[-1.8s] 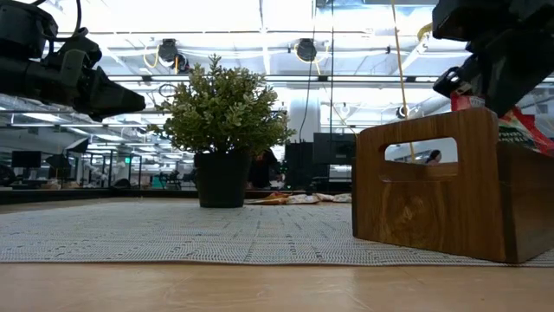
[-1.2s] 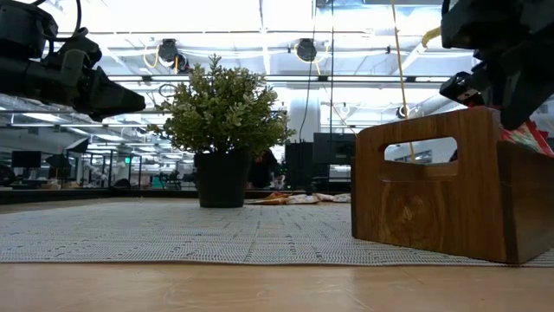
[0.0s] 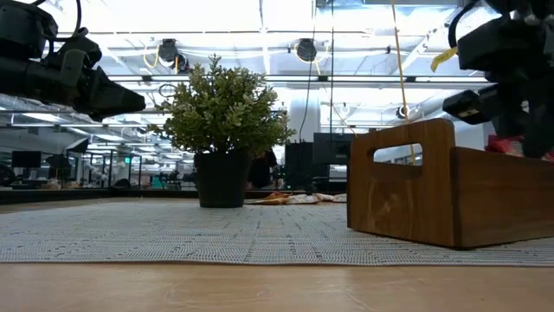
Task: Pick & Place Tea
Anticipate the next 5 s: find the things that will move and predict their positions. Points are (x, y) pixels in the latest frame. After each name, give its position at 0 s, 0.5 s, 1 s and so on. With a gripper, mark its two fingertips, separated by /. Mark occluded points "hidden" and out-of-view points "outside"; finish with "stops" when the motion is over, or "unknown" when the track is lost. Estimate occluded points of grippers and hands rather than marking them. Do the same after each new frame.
robot's right gripper: (528, 161)/(513, 162) (539, 153)/(498, 158) (534, 138)/(495, 146) (533, 77)/(506, 87) outside outside (527, 188)/(527, 188) (521, 183)/(521, 183) (483, 138)/(483, 138) (386, 81)/(386, 81) (361, 104)/(361, 104)

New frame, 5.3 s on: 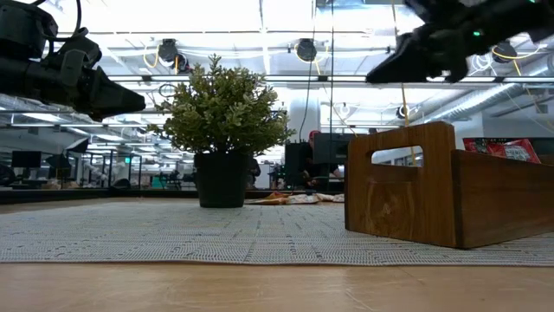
robot's right gripper: (365, 78)/(365, 78) (398, 72)/(398, 72) (403, 86)/(403, 86) (404, 90)/(404, 90) (388, 111)/(389, 111) (370, 159)/(372, 157) (368, 196)/(370, 193) (381, 204)/(381, 201) (392, 201)/(392, 200) (391, 197)/(391, 197) (386, 126)/(386, 126)

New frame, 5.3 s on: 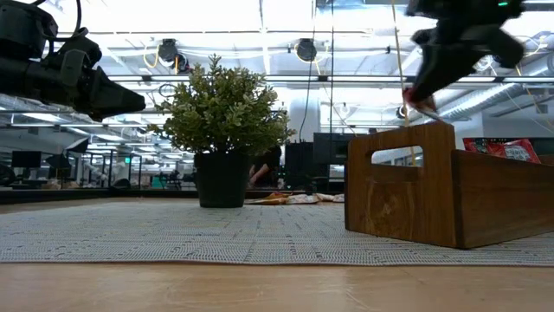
red tea packet: (514, 156) (514, 156) (514, 156) (507, 157) (500, 157) (493, 158) (493, 158) hidden hidden hidden hidden
red tea packet: (423, 105) (503, 78) (499, 118) (501, 126) (503, 133) (505, 141) (515, 148) (513, 150) (509, 151) (505, 153) (500, 152)
robot's right gripper: (411, 99)/(411, 99) (476, 70)/(476, 70) (478, 109)/(478, 109) (487, 127)/(487, 127) (495, 153)/(491, 151) (496, 133)/(485, 128) (497, 120)/(480, 114) (551, 101)/(551, 101) (525, 163)/(525, 163) (523, 189)/(523, 189) (506, 181)/(506, 181)

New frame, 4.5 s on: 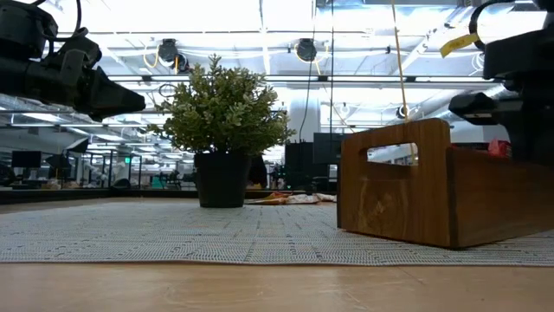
red tea packet: (505, 153) (500, 152) (495, 151) (491, 151) stops
robot's right gripper: (523, 189)/(523, 189) (506, 181)/(506, 181) (491, 176)/(491, 176) (492, 124)/(492, 124) (442, 90)/(441, 90) (457, 157)/(463, 154) (469, 199)/(478, 193) (493, 212)/(502, 203) (502, 210)/(506, 207) (456, 199)/(456, 198) (480, 193)/(491, 190)

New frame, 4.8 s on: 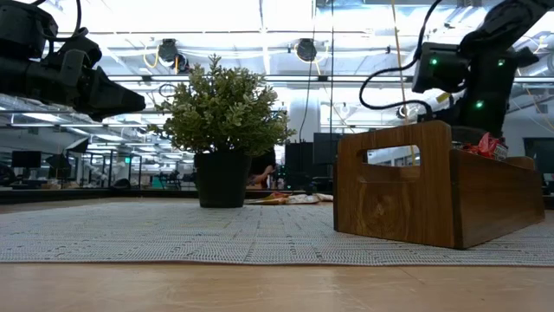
red tea packet: (491, 151) (491, 151) (491, 151) (491, 151) (491, 151) (491, 151) (491, 151) (491, 151) (489, 152) (485, 153) (480, 156)
red tea packet: hidden hidden hidden hidden hidden hidden (465, 91) (489, 95) (502, 110) (496, 129) (493, 139)
robot's right gripper: (464, 189)/(467, 188) (487, 198)/(517, 193) (501, 224)/(541, 222) (519, 226)/(543, 224) (490, 205)/(497, 205) (435, 155)/(436, 156) (441, 109)/(440, 110) (496, 84)/(494, 85) (490, 107)/(488, 108) (477, 137)/(475, 137) (474, 145)/(471, 145)

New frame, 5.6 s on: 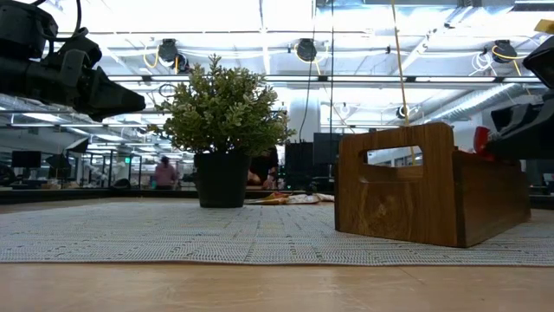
robot's right gripper: (483, 156)/(480, 156) (489, 149)/(474, 149) (482, 129)/(463, 129) (466, 126)/(455, 122) (459, 124)/(451, 119) (463, 130)/(453, 124) (460, 106)/(450, 102) (425, 67)/(424, 65) (352, 76)/(357, 68) (379, 148)/(375, 148) (385, 188)/(381, 188)

